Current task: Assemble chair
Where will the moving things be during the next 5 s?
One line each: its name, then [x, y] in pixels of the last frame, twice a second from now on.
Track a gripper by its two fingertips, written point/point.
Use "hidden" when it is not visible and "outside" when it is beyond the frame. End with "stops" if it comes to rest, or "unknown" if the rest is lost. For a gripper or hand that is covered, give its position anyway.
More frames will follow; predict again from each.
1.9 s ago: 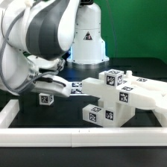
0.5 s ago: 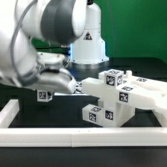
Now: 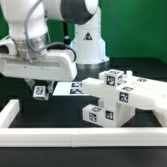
white tagged cube nut: [41, 93] [39, 93] [40, 91] [42, 92] [44, 93] [44, 93] [44, 93] [44, 93] [44, 93] [45, 92] [45, 92]
gripper: [37, 90]/[46, 91] [34, 91]/[43, 93] [36, 89]/[45, 91] [37, 89]/[46, 91] [32, 88]/[52, 93] [41, 88]/[63, 88] [40, 87]/[61, 86] [39, 88]/[61, 87] [27, 92]/[49, 91] [38, 90]/[59, 90] [35, 92]/[56, 92]

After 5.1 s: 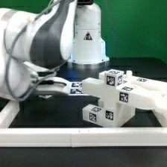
white tagged cube nut: [45, 92] [45, 92] hidden hidden [46, 91] [46, 91] [46, 91] [46, 91] [47, 91] [50, 89] [49, 77]
gripper: [32, 93]/[53, 93] [28, 91]/[48, 93] [32, 92]/[45, 93] [39, 92]/[39, 92] [42, 90]/[44, 90] [35, 88]/[53, 89] [37, 90]/[57, 89] [39, 91]/[60, 90] [40, 91]/[59, 91] [45, 91]/[54, 91] [43, 72]/[53, 71]

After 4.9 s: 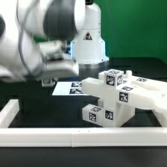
white tagged cube nut: [49, 80] [52, 64] [57, 52] [70, 46] [107, 45] [115, 57] [123, 62] [130, 64] [130, 66] [129, 68] [128, 69]
gripper: [43, 80]/[53, 79] [43, 68]/[53, 66] [58, 48]/[69, 46] [60, 48]/[71, 47] [101, 45]/[113, 44] [105, 53]/[117, 53] [118, 65]/[131, 64] [126, 66]/[138, 65] [125, 67]/[137, 66] [122, 71]/[135, 70] [120, 71]/[136, 70]

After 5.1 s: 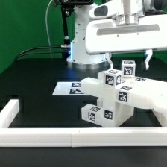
white tagged cube nut: [128, 69] [129, 69] [129, 69] [126, 68] [125, 68] [126, 68] [126, 69] [127, 69] [127, 69] [127, 69] [128, 68]
gripper: [118, 71]/[140, 70] [121, 70]/[149, 67] [112, 72]/[140, 69] [120, 71]/[133, 70] [122, 70]/[132, 71] [124, 69]/[130, 72] [120, 68]/[135, 73] [115, 66]/[142, 67] [115, 69]/[141, 69] [122, 69]/[134, 70] [126, 68]/[133, 71]

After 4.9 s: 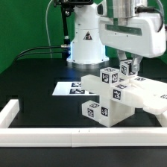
white tagged cube nut: [128, 68] [130, 69] [131, 69] [131, 69] [133, 69] [135, 69] [136, 69] [137, 69] [138, 69] [139, 69] [140, 69]
white chair assembly: [122, 95] [122, 95] [122, 95] [122, 95] [124, 94] [125, 94] [126, 93] [126, 93] [126, 93] [127, 93] [129, 92]
gripper: [125, 68]/[133, 70] [126, 68]/[137, 71] [118, 69]/[145, 70] [117, 70]/[145, 68] [125, 70]/[137, 69] [129, 69]/[139, 70] [132, 69]/[140, 70] [127, 69]/[154, 69] [126, 70]/[154, 68] [134, 69]/[146, 69] [137, 69]/[146, 70]

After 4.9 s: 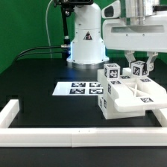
white tagged cube nut: [140, 69] [141, 69] [141, 69] [141, 69] [143, 69] [146, 69] [148, 69] [148, 69] [148, 70] [149, 70] [150, 70]
white chair assembly: [129, 92] [129, 92] [129, 92] [129, 92] [131, 92] [132, 91] [131, 91] [131, 91] [131, 91] [131, 91] [135, 91]
gripper: [136, 69]/[146, 70] [138, 69]/[146, 71] [131, 70]/[159, 69] [132, 71]/[159, 68] [139, 70]/[152, 69] [142, 69]/[153, 70] [145, 69]/[153, 70] [141, 69]/[157, 71] [136, 71]/[164, 70] [137, 72]/[164, 70] [145, 71]/[157, 71]

